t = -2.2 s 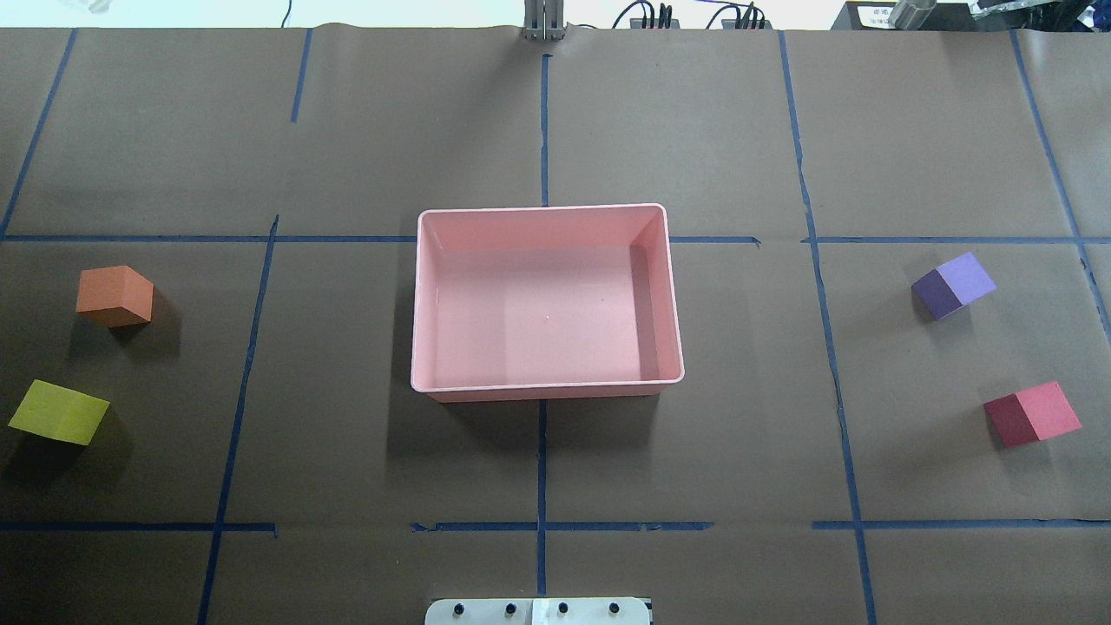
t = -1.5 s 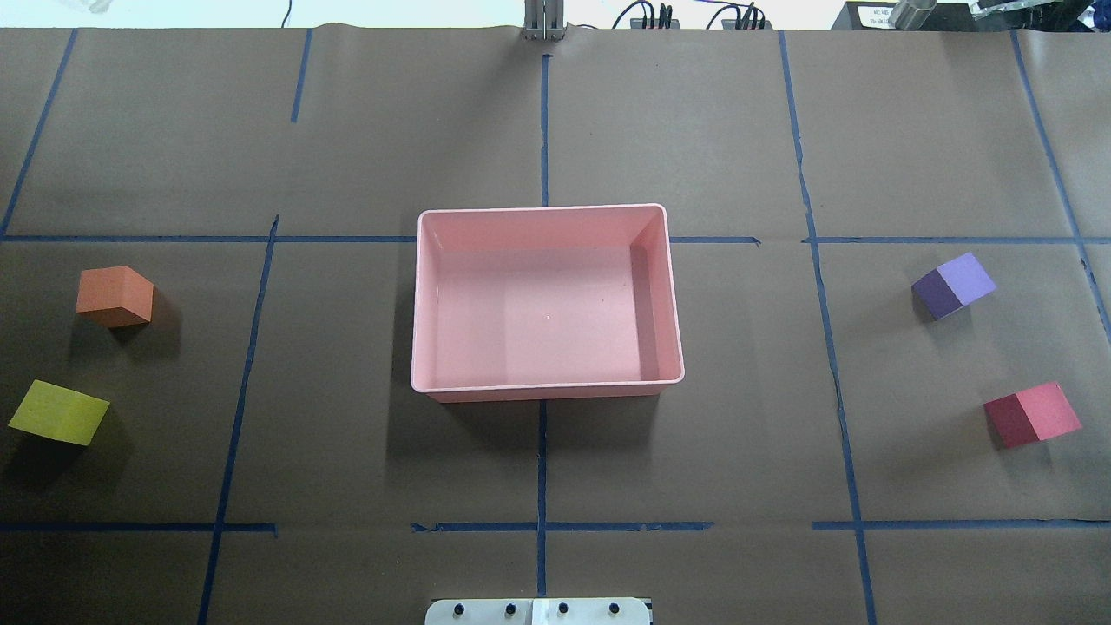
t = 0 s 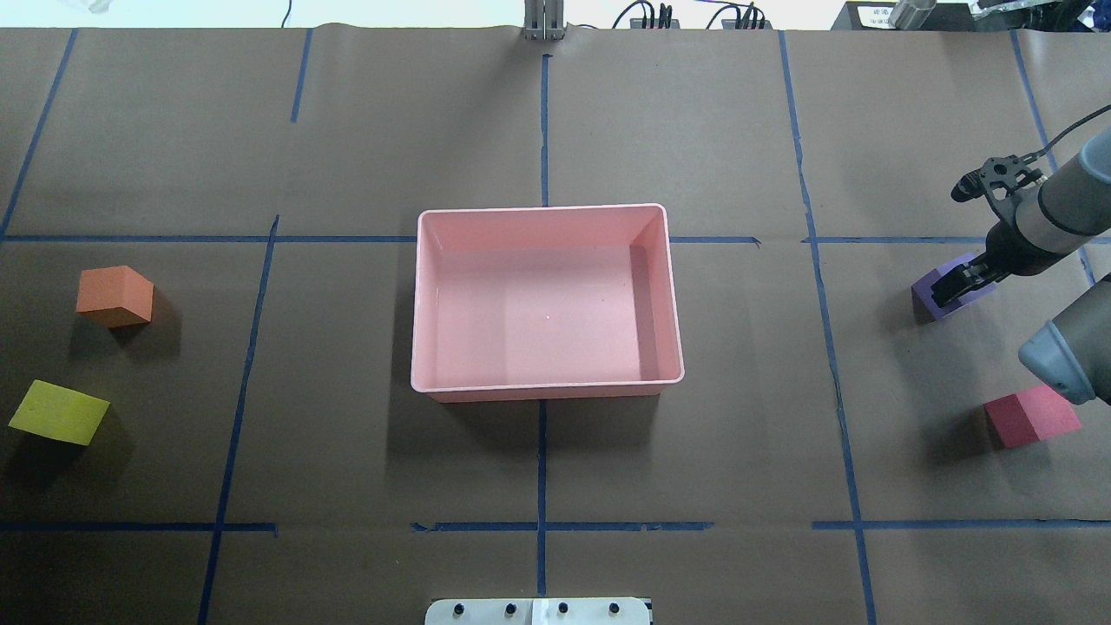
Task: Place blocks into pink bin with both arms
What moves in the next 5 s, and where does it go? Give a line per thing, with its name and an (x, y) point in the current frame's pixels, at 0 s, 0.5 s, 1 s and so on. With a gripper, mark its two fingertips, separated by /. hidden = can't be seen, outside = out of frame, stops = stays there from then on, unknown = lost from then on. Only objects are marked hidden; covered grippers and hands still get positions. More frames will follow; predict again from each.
purple block: (953, 285) (945, 276) (901, 243) (794, 231) (658, 236) (594, 284) (549, 323) stops
robot's left gripper: outside outside outside outside outside outside outside/(32, 253) (23, 273)/(86, 261) (59, 287)/(121, 275) (97, 313)/(156, 305) (120, 313)/(155, 308)
robot's right gripper: (934, 302)/(987, 279) (921, 302)/(954, 286) (889, 264)/(925, 250) (748, 226)/(792, 222) (581, 242)/(630, 252) (514, 246)/(586, 264) (586, 210)/(660, 217) (687, 151)/(762, 151) (738, 136)/(813, 131) (747, 138)/(821, 132) (750, 138)/(824, 133)

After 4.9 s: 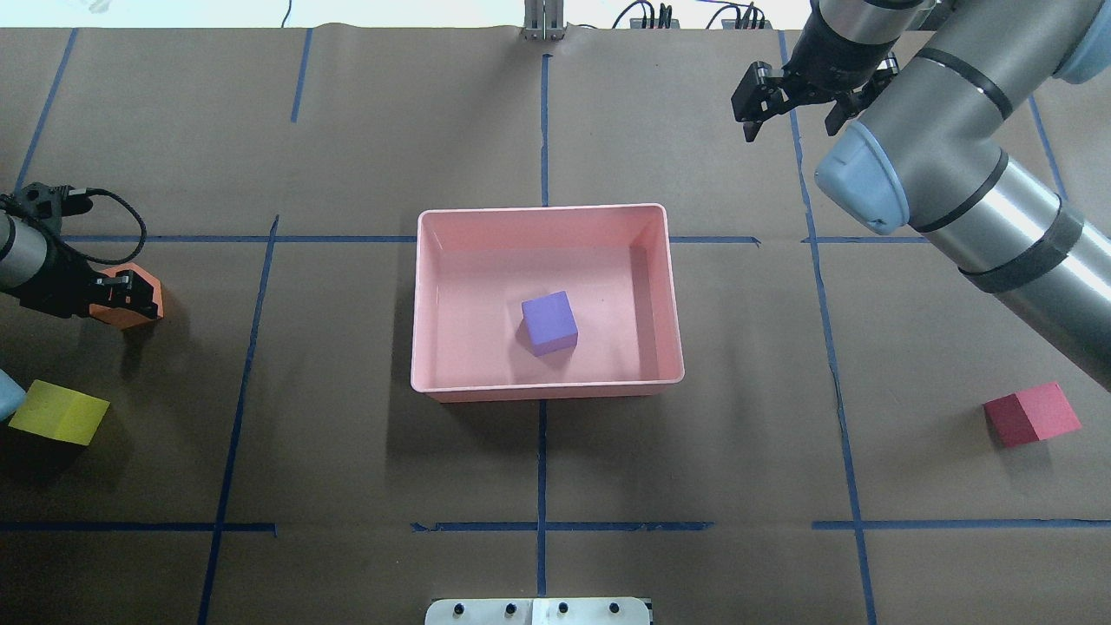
orange block: (127, 295) (139, 275) (239, 221) (404, 214) (458, 236) (457, 246) (456, 257) stops
red block: (1031, 415) (1031, 415) (1031, 415) (1031, 415) (1031, 415) (1031, 415) (1031, 415) (1025, 412) (998, 398) (908, 340) (765, 287)
robot's left gripper: (117, 315)/(155, 311) (146, 273)/(180, 268) (237, 219)/(274, 212) (412, 241)/(451, 231) (449, 265)/(519, 248) (451, 267)/(521, 250) (451, 268)/(521, 252) (451, 268)/(521, 251) (434, 275)/(505, 262) (329, 264)/(401, 277) (189, 241)/(254, 269)
robot's right gripper: (749, 138)/(823, 133) (776, 151)/(850, 143) (904, 189)/(976, 171) (1056, 244)/outside (1079, 312)/outside (1027, 373)/(1091, 360) (1013, 406)/(1074, 391) (1002, 428)/(1059, 411) (983, 417)/(1022, 406) (874, 349)/(917, 342) (718, 282)/(767, 284)

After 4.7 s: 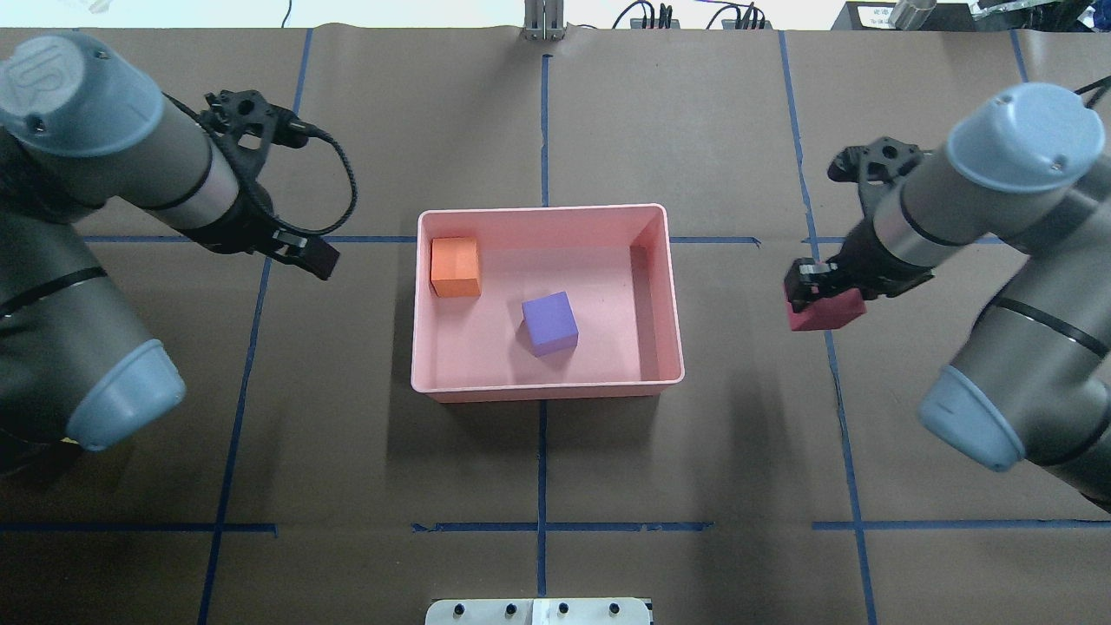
red block: (825, 300) (709, 275) (618, 301) stops
yellow block: (59, 411) (59, 411) (59, 411) (59, 411) (59, 411) (59, 411) (69, 407) (87, 398) (159, 336) (334, 292) (429, 282)
robot's left gripper: (261, 247)/(330, 270) (133, 256)/(195, 285) (28, 328)/(88, 355) outside/(54, 378) outside/(53, 389) (17, 399)/(79, 413) (54, 415)/(102, 427) (76, 415)/(112, 424) (153, 337)/(195, 339) (323, 292)/(372, 286) (419, 287)/(479, 275)
robot's right gripper: (799, 309)/(845, 307) (647, 270)/(697, 277) (566, 277)/(629, 288) (565, 279)/(641, 292) (586, 289)/(662, 301) (594, 292)/(669, 304) (599, 294)/(674, 305) (601, 288)/(677, 298) (675, 267)/(752, 267) (815, 230)/(889, 217) (969, 222)/(1038, 198)

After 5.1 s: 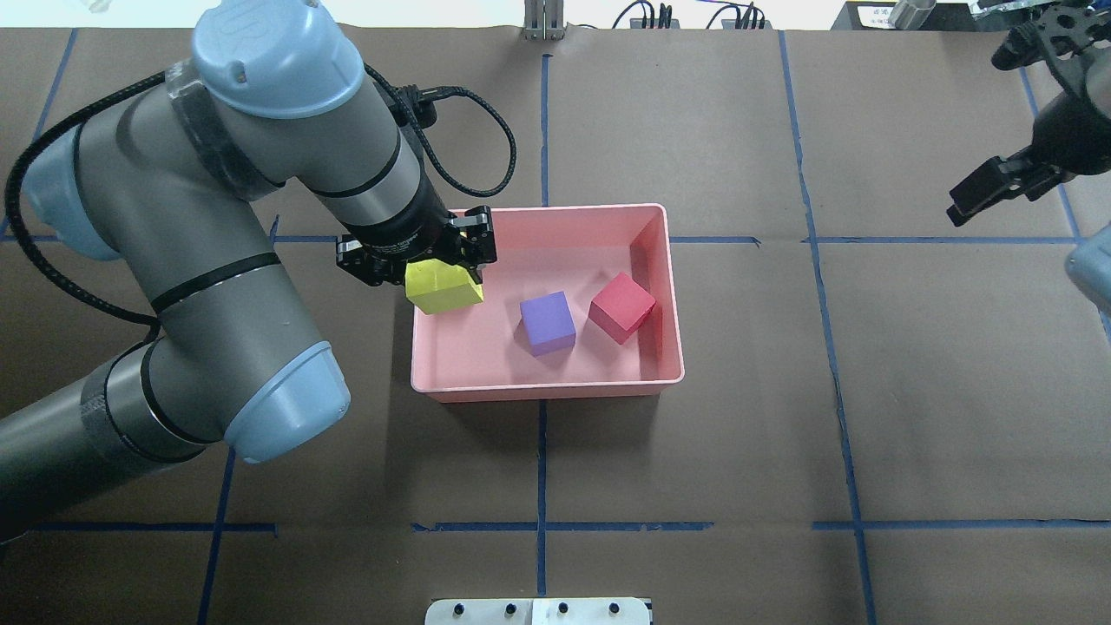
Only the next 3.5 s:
yellow block: (443, 281) (487, 303) stops
robot's left gripper: (413, 287)/(481, 275) (336, 291)/(415, 291) (181, 211)/(254, 234) outside/(6, 204) outside outside stops
robot's right gripper: (990, 224)/(1058, 199) outside outside outside outside stops

